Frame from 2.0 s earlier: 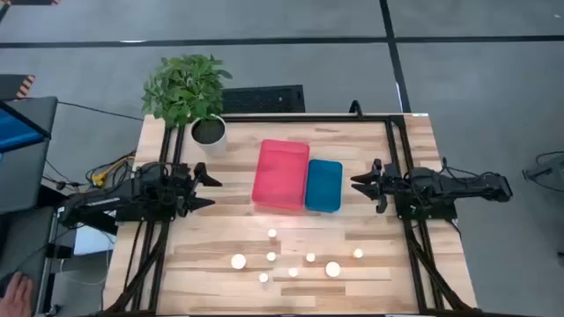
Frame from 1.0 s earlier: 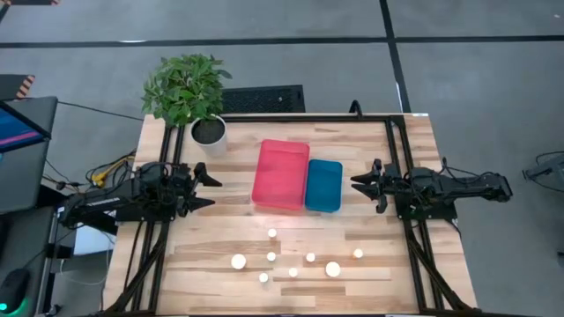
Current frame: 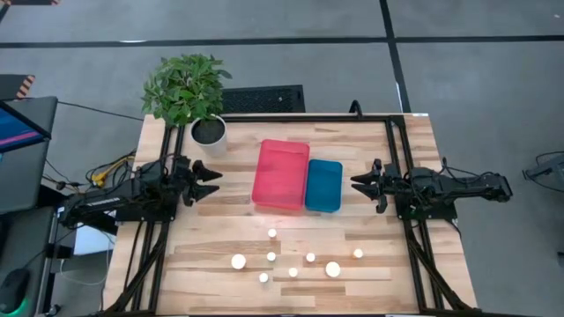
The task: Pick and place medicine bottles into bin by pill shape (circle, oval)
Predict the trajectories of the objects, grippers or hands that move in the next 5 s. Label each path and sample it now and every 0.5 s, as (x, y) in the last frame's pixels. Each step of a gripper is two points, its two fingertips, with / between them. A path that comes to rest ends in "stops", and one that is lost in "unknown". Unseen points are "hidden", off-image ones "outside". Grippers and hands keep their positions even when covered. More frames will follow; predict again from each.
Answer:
robot's left gripper: (222, 175)/(219, 186) (218, 161)/(220, 170) (218, 161)/(220, 170) (217, 160)/(218, 164) (213, 151)/(207, 151) (200, 139)/(189, 142) (234, 160)/(235, 167) (235, 217)/(237, 230) (240, 192)/(241, 207) (221, 210)/(225, 228) (228, 245)/(227, 267)
robot's right gripper: (351, 185)/(351, 179) (351, 185)/(351, 179) (351, 184)/(351, 178) (353, 182)/(352, 176) (356, 178)/(355, 172) (364, 171)/(362, 165) (363, 171)/(362, 165) (362, 171)/(361, 166) (388, 150)/(387, 141) (359, 155)/(359, 145) (344, 167)/(344, 158)

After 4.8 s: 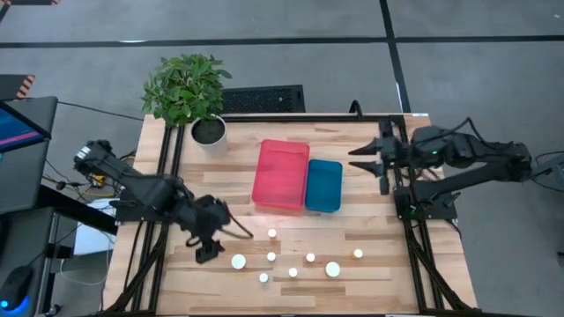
robot's left gripper: (222, 231)/(224, 252) (237, 244)/(237, 267) (246, 248)/(245, 270) (245, 253)/(243, 275) (242, 252)/(240, 273) (240, 253)/(238, 273) (241, 255)/(240, 267) (235, 237)/(238, 248) (253, 167)/(260, 175) (273, 148)/(279, 157) (277, 149)/(282, 158)

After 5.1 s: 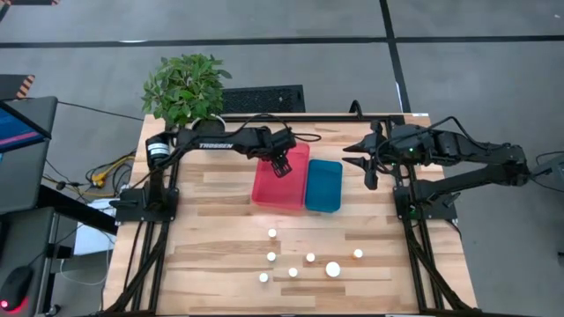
robot's left gripper: (276, 149)/(282, 158) (276, 151)/(281, 161) (277, 147)/(285, 162) (272, 150)/(279, 168) (269, 186)/(272, 208) (273, 214)/(274, 234) (278, 219)/(278, 239) (275, 224)/(276, 243) (275, 227)/(275, 240) (275, 229)/(275, 238) (275, 228)/(276, 235)

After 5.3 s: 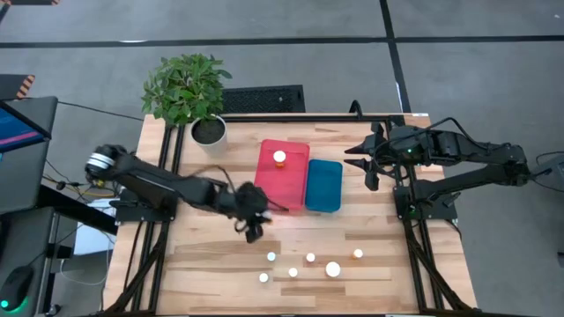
small orange medicine bottle with white cap: (267, 216) hidden hidden hidden hidden hidden hidden hidden (297, 160) stops
robot's left gripper: (270, 212)/(271, 218) (277, 155)/(281, 160) (299, 149)/(303, 154) (298, 155)/(301, 160) (296, 157)/(298, 162) (297, 156)/(300, 163) (296, 152)/(301, 162) (291, 157)/(294, 169) (271, 213)/(272, 228) (268, 259)/(270, 274) (267, 271)/(269, 286)

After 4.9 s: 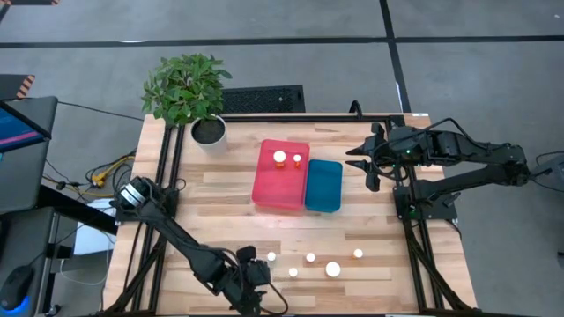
robot's left gripper: (265, 275)/(267, 290) (269, 269)/(271, 284) (267, 272)/(268, 287) (266, 275)/(267, 283) (260, 274)/(261, 281) (268, 204)/(271, 211) (276, 168)/(279, 174) (270, 166)/(274, 172) (272, 171)/(274, 177) (271, 170)/(275, 178) (270, 167)/(275, 177)

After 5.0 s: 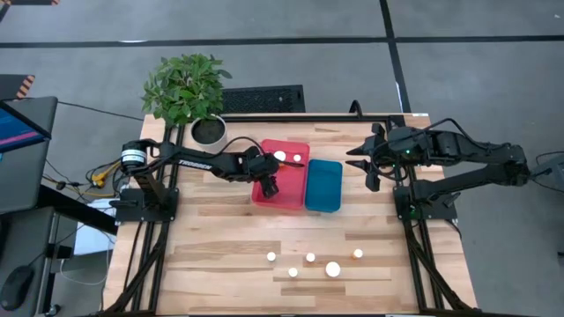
robot's left gripper: (270, 167)/(275, 177) (276, 157)/(281, 168) (285, 156)/(290, 168) (308, 178)/(312, 192) (334, 214)/(334, 229) (352, 258)/(349, 274) (339, 262)/(334, 283) (337, 263)/(333, 282) (337, 265)/(333, 280) (338, 260)/(337, 274) (324, 214)/(325, 229)
robot's right gripper: (345, 162)/(347, 154) (345, 163)/(347, 154) (347, 164)/(349, 156) (356, 178)/(357, 170) stops

